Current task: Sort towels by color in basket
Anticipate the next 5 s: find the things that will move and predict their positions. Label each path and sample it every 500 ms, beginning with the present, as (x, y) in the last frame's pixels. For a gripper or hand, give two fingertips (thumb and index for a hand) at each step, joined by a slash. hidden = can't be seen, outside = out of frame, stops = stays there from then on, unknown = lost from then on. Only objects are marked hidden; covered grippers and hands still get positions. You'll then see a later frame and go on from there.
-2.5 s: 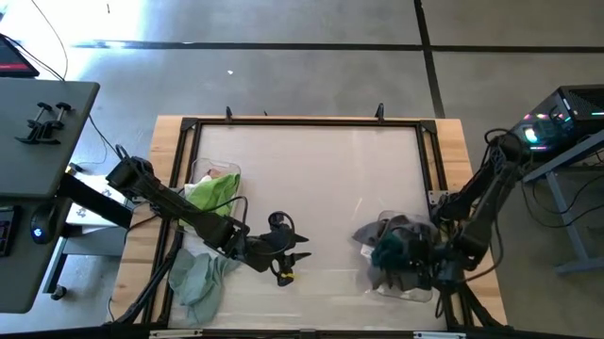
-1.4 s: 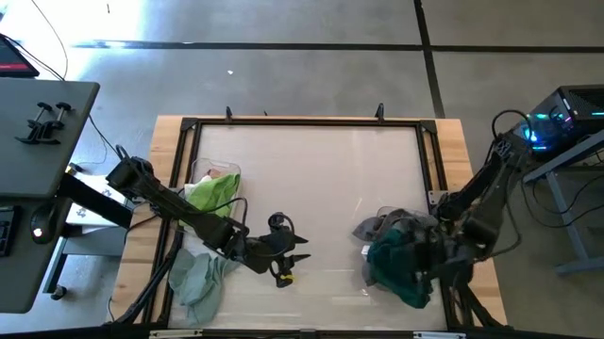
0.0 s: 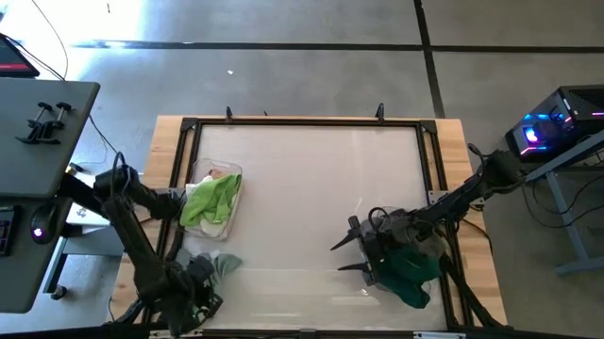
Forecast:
light blue towel: (201, 281) (212, 278) (230, 264) (266, 208) (233, 180) (208, 196) (210, 199) stops
robot's left gripper: (202, 286)/(210, 293) (200, 283)/(215, 292) (235, 286)/(236, 287) (264, 208)/(265, 208) (221, 175)/(221, 175) (210, 199)/(210, 199) (213, 194)/(222, 198) (249, 175)/(255, 183) (258, 165)/(259, 167) (238, 144)/(238, 145) (230, 137)/(230, 137)
robot's right gripper: (338, 269)/(331, 251) (338, 270)/(331, 252) (338, 270)/(331, 252) (338, 270)/(331, 252) (338, 270)/(331, 252) (338, 270)/(331, 252) (337, 259)/(333, 241) (370, 229)/(367, 215) (384, 212)/(383, 208) (392, 209)/(392, 209) (398, 201)/(398, 201)

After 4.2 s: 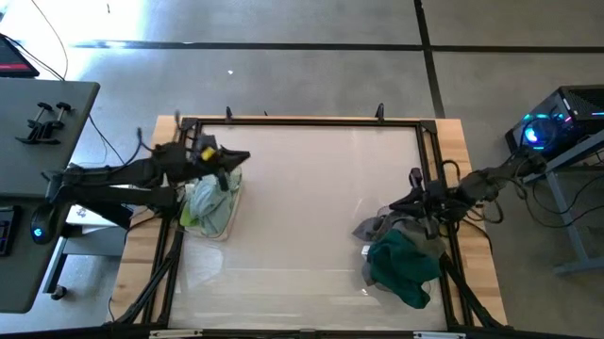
robot's left gripper: (251, 155)/(252, 155) (234, 136)/(234, 136) (229, 150)/(229, 150) (236, 178)/(236, 178) (239, 192)/(239, 192) stops
robot's right gripper: (389, 207)/(389, 207) (397, 203)/(397, 203) (394, 205)/(394, 205) (391, 203)/(391, 203) (384, 206)/(384, 206) (382, 190)/(382, 190) stops

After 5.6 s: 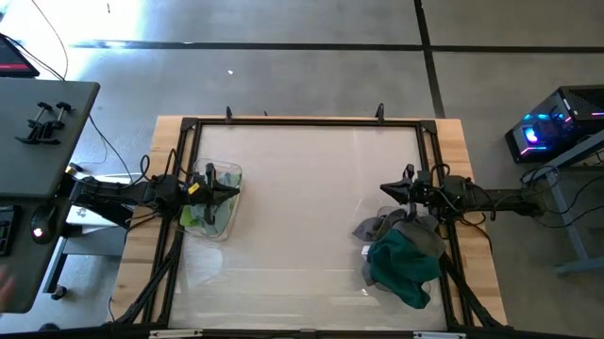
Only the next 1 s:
human hand: (1, 275)/(6, 266) (18, 239)/(29, 234) (32, 211)/(48, 207)

